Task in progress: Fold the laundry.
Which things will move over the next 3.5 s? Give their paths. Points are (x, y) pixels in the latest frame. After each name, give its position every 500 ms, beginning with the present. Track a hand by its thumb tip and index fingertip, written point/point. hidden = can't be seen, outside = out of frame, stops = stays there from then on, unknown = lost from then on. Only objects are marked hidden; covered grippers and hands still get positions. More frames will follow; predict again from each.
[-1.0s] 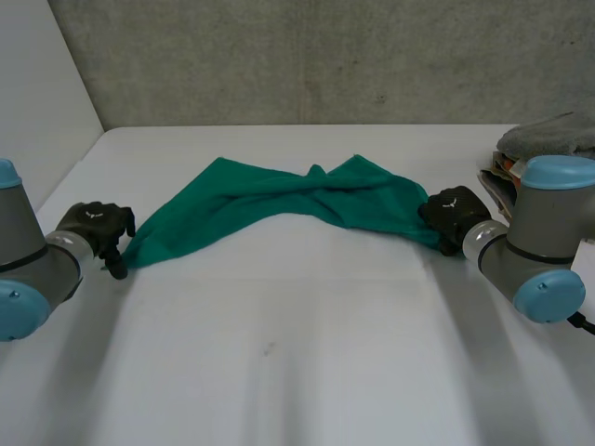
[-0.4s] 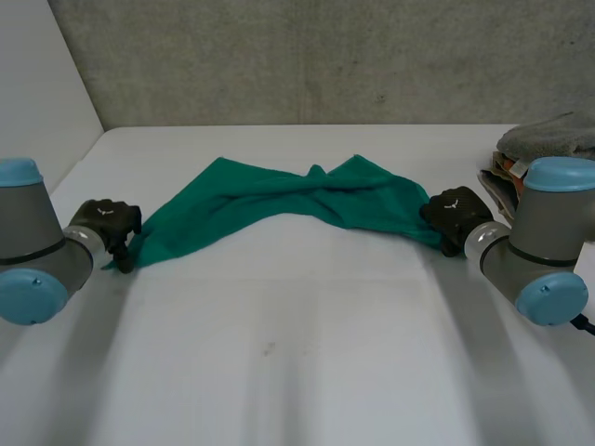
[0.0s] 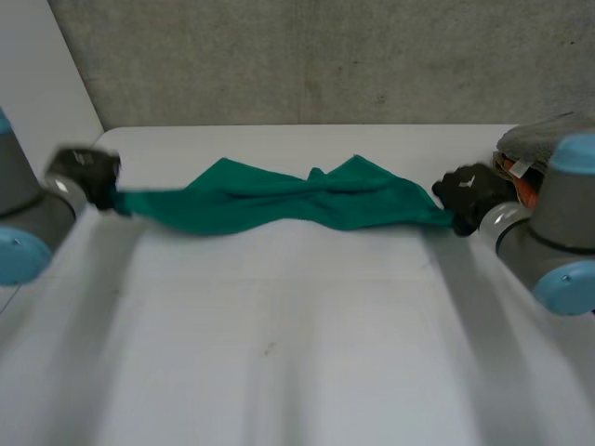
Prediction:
green towel: (287, 198) (250, 242) (261, 243) (262, 178) (247, 127) (283, 176) (295, 194) (294, 198)
left robot hand: (119, 204)/(116, 190) (119, 67)/(122, 51) outside outside (84, 65)/(81, 53) (109, 144)/(111, 131) (113, 177)/(114, 162) (112, 190)/(115, 177)
right robot hand: (458, 230)/(446, 213) (388, 369)/(357, 347) (378, 282)/(350, 229) (405, 128)/(392, 91) (428, 103)/(421, 86) (425, 220)/(419, 198) (440, 250)/(436, 227) (445, 242)/(440, 230)

